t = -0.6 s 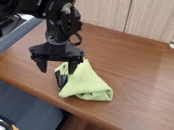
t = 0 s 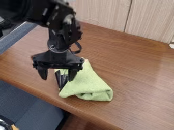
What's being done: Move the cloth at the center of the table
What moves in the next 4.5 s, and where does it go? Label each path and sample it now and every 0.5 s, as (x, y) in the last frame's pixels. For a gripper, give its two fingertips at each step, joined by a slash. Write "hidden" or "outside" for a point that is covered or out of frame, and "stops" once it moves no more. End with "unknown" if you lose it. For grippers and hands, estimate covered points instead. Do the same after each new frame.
green cloth: (82, 83) (82, 83) (83, 84) (83, 84) (85, 83) (88, 81) (97, 76) (104, 71) (108, 68) (107, 68)
black robot gripper: (45, 80)/(71, 81) (49, 85)/(71, 87) (53, 91)/(71, 93) (57, 92)/(71, 94) (61, 89)/(70, 90) (67, 84)/(72, 85) (88, 72)/(93, 71) (108, 62)/(114, 62) (120, 67)/(125, 66) (117, 66)/(127, 66)

